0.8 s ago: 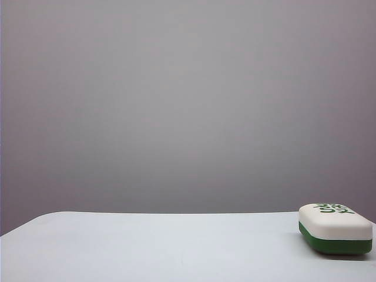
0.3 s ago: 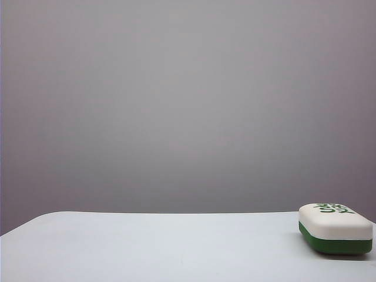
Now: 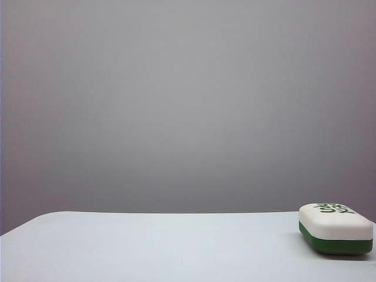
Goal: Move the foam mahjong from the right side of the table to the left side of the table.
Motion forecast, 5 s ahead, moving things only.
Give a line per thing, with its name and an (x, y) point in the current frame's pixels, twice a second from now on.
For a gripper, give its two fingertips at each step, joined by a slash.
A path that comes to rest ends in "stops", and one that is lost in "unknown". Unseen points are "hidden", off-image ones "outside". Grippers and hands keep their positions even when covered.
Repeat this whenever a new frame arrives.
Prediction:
white and green foam mahjong tile: (335, 229) (335, 229) (335, 229) (335, 229) (335, 229) (322, 231) (294, 235) (260, 239) (217, 243) (165, 246) (98, 247)
robot's left gripper: outside outside (35, 33)/(35, 33) (56, 51)/(56, 51) (61, 47)/(61, 47) (61, 47)/(61, 47) (54, 61)/(54, 61) (43, 74)/(43, 74) (27, 70)/(27, 70) (2, 65)/(2, 65) outside
robot's right gripper: outside outside outside outside (351, 211)/(351, 211) (347, 225)/(347, 225) (314, 237)/(314, 237) (287, 243)/(287, 243) (247, 246)/(247, 246) (201, 243)/(201, 243) (130, 244)/(130, 244)

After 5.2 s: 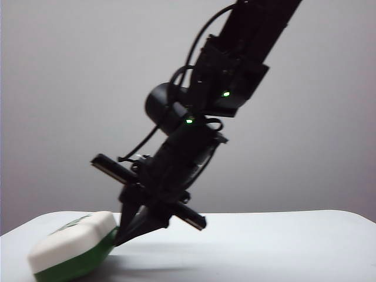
white and green foam mahjong tile: (75, 247) (55, 251) (48, 252) stops
robot's right gripper: (111, 242)/(111, 242) (78, 264)/(78, 264) (109, 243)/(109, 243) (154, 137)/(154, 137) (256, 20)/(256, 20) (368, 15)/(368, 15) outside outside outside outside outside

